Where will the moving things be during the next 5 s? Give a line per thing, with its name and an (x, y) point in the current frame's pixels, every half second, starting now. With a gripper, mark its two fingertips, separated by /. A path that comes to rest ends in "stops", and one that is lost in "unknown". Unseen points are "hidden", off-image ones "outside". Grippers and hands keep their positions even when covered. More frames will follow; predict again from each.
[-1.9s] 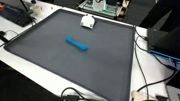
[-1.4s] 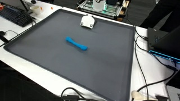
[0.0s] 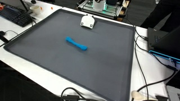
white dough scraper: (87, 22) (87, 22) (87, 22) (87, 22) (87, 22) (87, 22) (87, 22) (87, 22) (86, 21) (85, 21) (86, 16)
gripper: outside/(96, 1) (94, 3)/(94, 9) (93, 9)/(92, 16) (93, 13)/(91, 20) (92, 15)/(90, 22) (91, 17)/(88, 23) (90, 19)/(88, 23) (90, 20)/(89, 23) (88, 22)/(88, 22) (87, 21)/(86, 22) (87, 16)/(87, 17)

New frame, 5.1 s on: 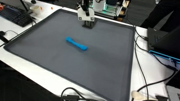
white dough scraper: (86, 15) (87, 10) (88, 12) (88, 13) (89, 25) (87, 35) (83, 40) (82, 42) (81, 44) (80, 46) (80, 47)
gripper: (88, 15)/(88, 16) (89, 10)/(89, 10) (90, 13)/(90, 13) (90, 13)/(90, 14) (91, 23)/(92, 24) (88, 33)/(89, 33) (85, 37)/(85, 37) (83, 39)/(84, 39) (82, 41)/(83, 41) (82, 42)/(82, 43) (82, 43)/(82, 43)

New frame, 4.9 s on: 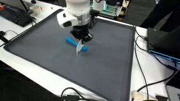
white dough scraper: (80, 47) (80, 47) (80, 47) (81, 46) (81, 44) (77, 40) (75, 40) (75, 42) (76, 43) (76, 44) (76, 45)
gripper: (82, 43)/(82, 43) (82, 44)/(82, 44) (82, 43)/(83, 43) (83, 42)/(83, 42) (83, 40)/(83, 41) (79, 37)/(80, 37) (77, 37)/(78, 37) (77, 38)/(78, 39) (78, 40)/(78, 40) stops

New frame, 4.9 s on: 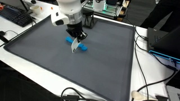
white dough scraper: (76, 45) (76, 45) (76, 43) (76, 41) (76, 38) (73, 36) (72, 38) (71, 40) (71, 41) (70, 41) (70, 42)
gripper: (78, 41)/(79, 42) (78, 42)/(79, 42) (79, 41)/(79, 41) (80, 38)/(80, 38) (77, 34)/(78, 35) (75, 33)/(75, 34) (74, 35)/(74, 36) (73, 37)/(74, 38) (73, 38)/(73, 38) (72, 39)/(73, 39) (73, 39)/(73, 40)

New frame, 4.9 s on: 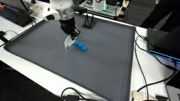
white dough scraper: (70, 42) (71, 42) (72, 41) (74, 39) (73, 37) (70, 35) (68, 35) (67, 36) (67, 37) stops
gripper: (72, 39)/(73, 39) (73, 40)/(73, 40) (74, 39)/(74, 39) (76, 37)/(76, 37) (75, 35)/(76, 35) (72, 33)/(72, 33) (69, 33)/(70, 33) (69, 35)/(70, 35) (68, 35)/(69, 36) (69, 36)/(69, 36) (69, 36)/(70, 36)

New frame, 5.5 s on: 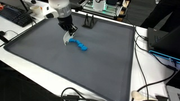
white dough scraper: (69, 37) (70, 34) (71, 29) (75, 21) (79, 17) (83, 18) (86, 18) (88, 19) (87, 20) stops
gripper: (70, 35)/(71, 35) (72, 33)/(73, 33) (72, 27)/(72, 28) (77, 20)/(77, 20) (82, 15)/(82, 16) (88, 16)/(88, 16) (90, 18)/(90, 18) (89, 19)/(89, 20) (89, 20)/(89, 20) (88, 21)/(88, 21) (88, 22)/(88, 22)

